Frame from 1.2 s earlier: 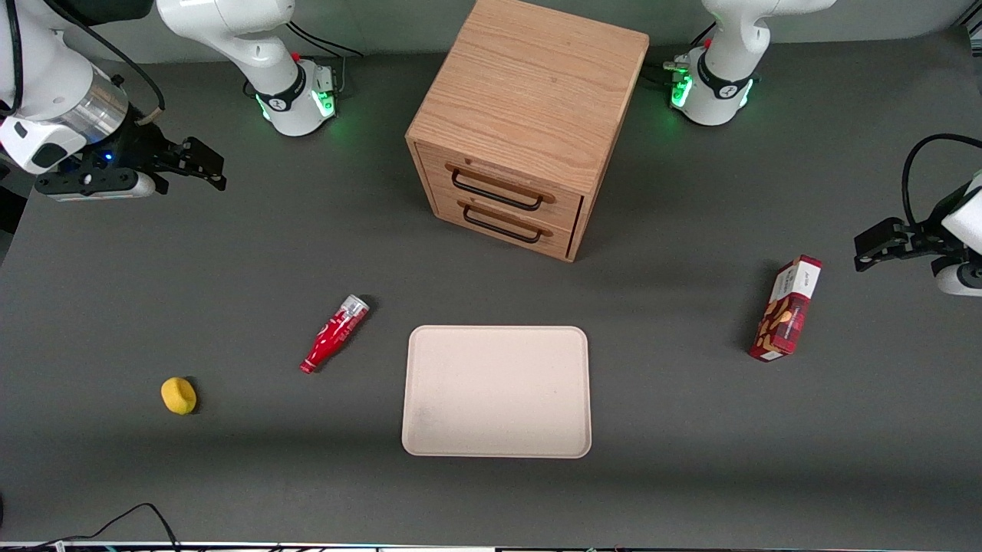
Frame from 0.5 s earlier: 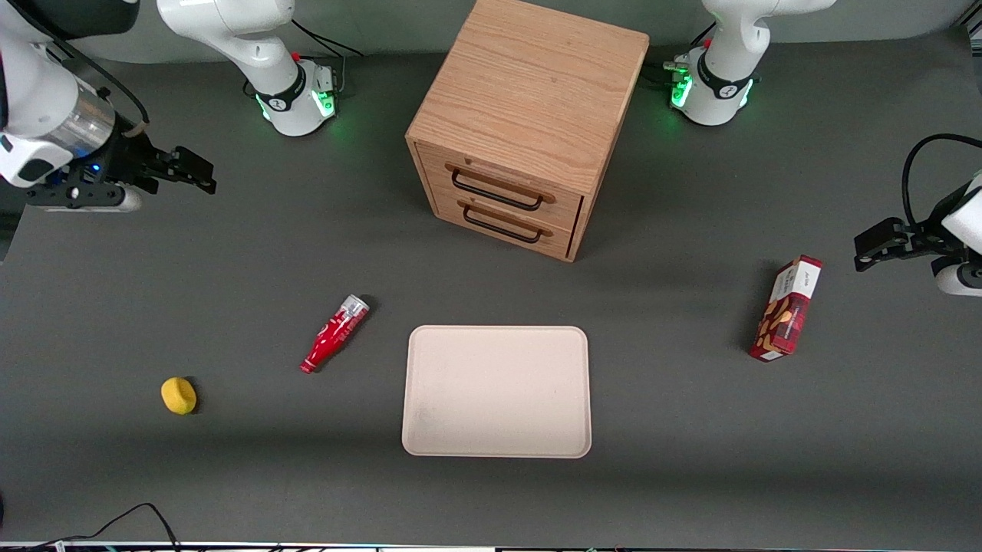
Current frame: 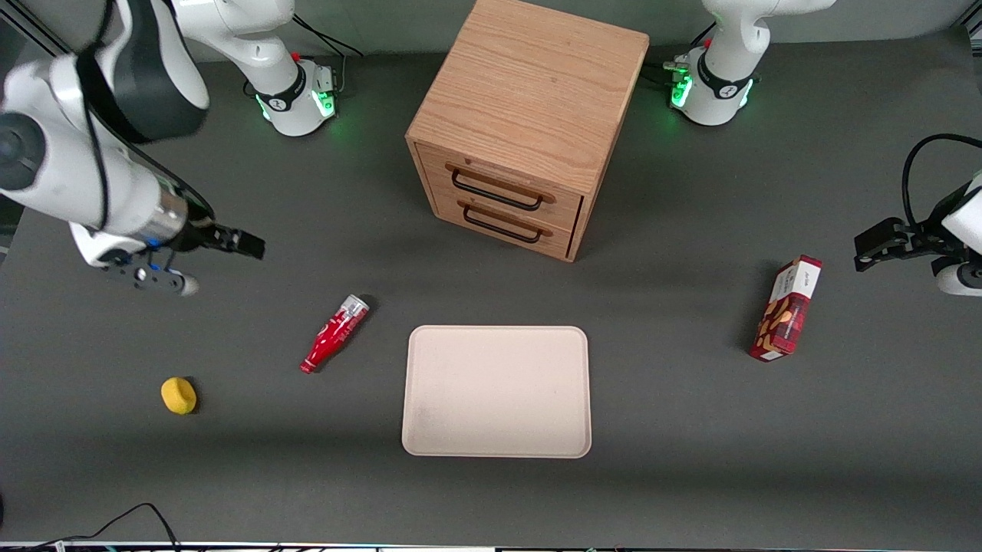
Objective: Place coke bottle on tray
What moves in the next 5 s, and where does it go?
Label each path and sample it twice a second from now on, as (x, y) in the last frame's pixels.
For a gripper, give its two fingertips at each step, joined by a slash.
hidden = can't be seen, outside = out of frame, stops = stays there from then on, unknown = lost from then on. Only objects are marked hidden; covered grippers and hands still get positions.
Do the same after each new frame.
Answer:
red coke bottle: (336, 333) (336, 333) (336, 333) (336, 333) (336, 334) (336, 334) (336, 334) (306, 328) (262, 307) (288, 312) (367, 348)
gripper: (212, 242)/(260, 253) (268, 290)/(307, 310) (297, 314)/(332, 334) (313, 318)/(346, 339) (322, 319)/(354, 339) (330, 325)/(349, 336) (330, 325)/(349, 336) (298, 322)/(318, 335) (250, 293)/(274, 308) (269, 291)/(295, 305) (366, 346)/(392, 355)

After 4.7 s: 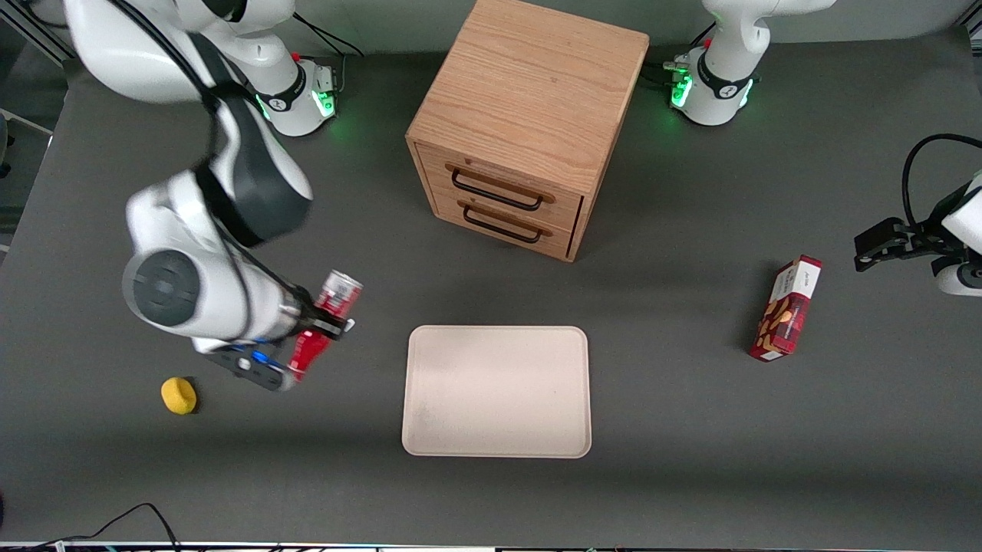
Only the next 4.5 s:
red coke bottle: (321, 327) (393, 360) (416, 376) (427, 382) stops
gripper: (316, 313)/(342, 325) (381, 354)/(407, 360) (404, 364)/(429, 366) (418, 375)/(442, 376) (417, 373)/(440, 373) (412, 373)/(443, 373) (406, 373)/(447, 372) (397, 368)/(439, 368) (324, 324)/(374, 326) (197, 227)/(251, 226)

